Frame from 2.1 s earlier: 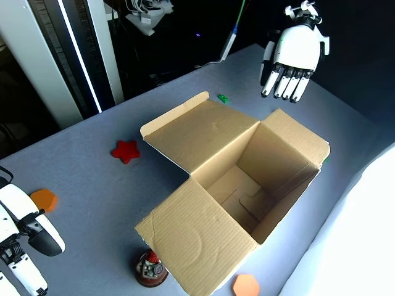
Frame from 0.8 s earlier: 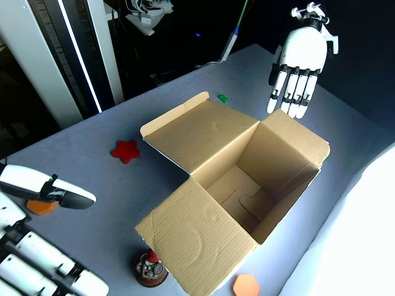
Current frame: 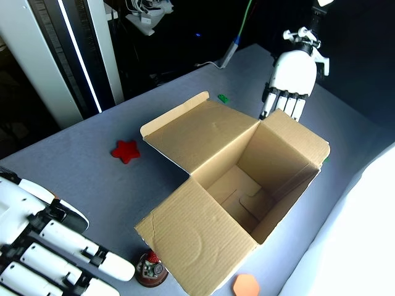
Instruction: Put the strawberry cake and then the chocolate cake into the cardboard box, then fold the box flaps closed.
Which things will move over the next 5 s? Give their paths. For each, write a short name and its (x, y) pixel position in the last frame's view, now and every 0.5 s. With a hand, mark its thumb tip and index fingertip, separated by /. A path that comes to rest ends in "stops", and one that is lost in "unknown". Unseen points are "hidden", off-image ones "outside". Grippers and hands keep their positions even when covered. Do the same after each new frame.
red and white strawberry cake: hidden hidden hidden hidden hidden hidden hidden hidden (315, 108) (341, 99) (330, 103)
left robot hand: (85, 227)/(131, 273) (75, 238)/(127, 268) (77, 237)/(131, 263) (79, 233)/(133, 257) (79, 233)/(133, 258) (81, 230)/(135, 254) stops
right robot hand: (264, 101)/(261, 122) (270, 116)/(270, 134) (273, 125)/(275, 142) (278, 129)/(278, 147) (278, 132)/(278, 147) (277, 129)/(279, 143) (281, 120)/(285, 134) (287, 113)/(293, 128) (304, 108)/(314, 122) (328, 99)/(340, 113) (317, 100)/(323, 118)

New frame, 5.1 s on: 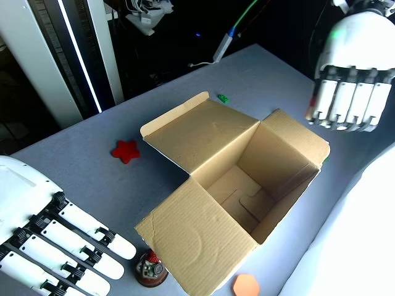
red and white strawberry cake: (326, 105) (303, 123) (281, 140) (270, 148) (255, 163) (236, 184) (245, 179) stops
left robot hand: (81, 229)/(133, 253) (80, 226)/(129, 261) (81, 229)/(123, 284) (91, 232)/(129, 295) (104, 233)/(144, 295) (116, 234)/(157, 295) (130, 235)/(169, 295) (136, 236)/(176, 295) (142, 237)/(183, 295) (148, 239)/(189, 295) (149, 241)/(190, 295)
right robot hand: (314, 101)/(318, 120) (284, 115)/(274, 135) (261, 130)/(249, 155) (251, 137)/(240, 168) (247, 139)/(239, 179) (252, 133)/(256, 187) (268, 121)/(285, 179) (281, 103)/(304, 151) (288, 89)/(312, 131) (280, 86)/(301, 124) (269, 86)/(287, 122)

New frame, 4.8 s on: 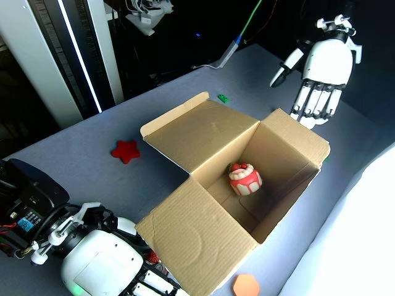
brown chocolate cake: (151, 268) (151, 268) (151, 268) (149, 265) (143, 264) (129, 277) (137, 289) hidden hidden hidden hidden
left robot hand: (149, 240)/(190, 295) (149, 241)/(189, 295) (149, 242)/(189, 295) (148, 243)/(177, 286) (144, 246)/(164, 279) (137, 257)/(148, 289) (159, 253)/(163, 280) (206, 189)/(223, 201) (245, 142)/(271, 140) (249, 160)/(273, 156) (245, 167)/(267, 164)
right robot hand: (272, 86)/(291, 123) (264, 87)/(281, 121) (256, 88)/(272, 118) (256, 88)/(273, 117) (257, 89)/(273, 118) (256, 90)/(272, 119) (256, 91)/(271, 120) (255, 92)/(269, 121) (253, 93)/(268, 123) (253, 97)/(271, 122) (253, 99)/(272, 122)

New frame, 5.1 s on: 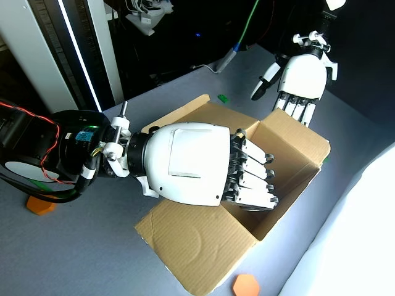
cardboard box with flaps: (230, 187) (230, 186) (231, 186) (231, 185) (231, 185) (228, 188) (227, 189) (227, 189) (226, 189) (228, 186) (233, 179)
left robot hand: (244, 168)/(266, 165) (230, 158)/(270, 162) (215, 149)/(274, 158) (192, 162)/(254, 191) (154, 208)/(199, 279) (142, 231)/(168, 295) (134, 229)/(165, 292) (136, 217)/(161, 283) (154, 205)/(179, 287) (170, 189)/(201, 272) (185, 171)/(225, 244)
right robot hand: (253, 99)/(272, 122) (255, 98)/(277, 121) (258, 98)/(282, 120) (261, 97)/(288, 120) (265, 93)/(294, 121) (252, 93)/(274, 134) (240, 102)/(255, 148) (245, 108)/(260, 153) (257, 103)/(278, 148) (263, 98)/(284, 141) (265, 91)/(283, 132)

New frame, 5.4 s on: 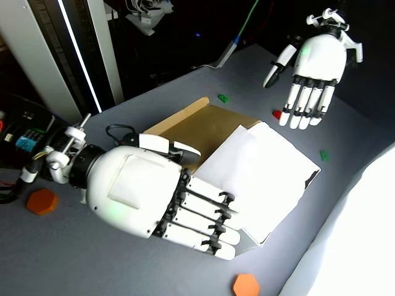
cardboard box with flaps: (236, 175) (243, 181) (239, 176) (236, 172) (234, 167) (233, 162) (243, 164) (253, 181) (250, 187) stops
left robot hand: (197, 157)/(244, 222) (197, 158)/(244, 221) (194, 163)/(238, 223) (175, 176)/(214, 244) (157, 190)/(191, 265) (142, 201)/(173, 282) (142, 202)/(173, 283) (143, 201)/(173, 284) (143, 200)/(173, 283) (144, 199)/(174, 281) (146, 194)/(176, 277)
right robot hand: (266, 86)/(282, 124) (241, 83)/(249, 120) (229, 82)/(235, 120) (218, 79)/(226, 113) (207, 75)/(217, 106) (205, 70)/(220, 102) (231, 63)/(260, 107) (244, 76)/(266, 120) (249, 111)/(273, 160) (248, 113)/(272, 162) (272, 92)/(302, 134)

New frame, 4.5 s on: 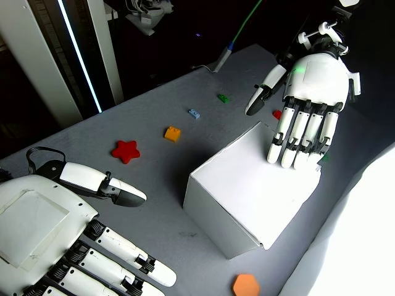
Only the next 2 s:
left robot hand: (144, 199)/(174, 281) (146, 194)/(176, 277) (143, 200)/(157, 267) (139, 211)/(129, 250) (135, 216)/(130, 250)
right robot hand: (248, 113)/(272, 162) (272, 92)/(302, 134) (269, 75)/(289, 104) (267, 68)/(277, 81) (282, 64)/(292, 74)

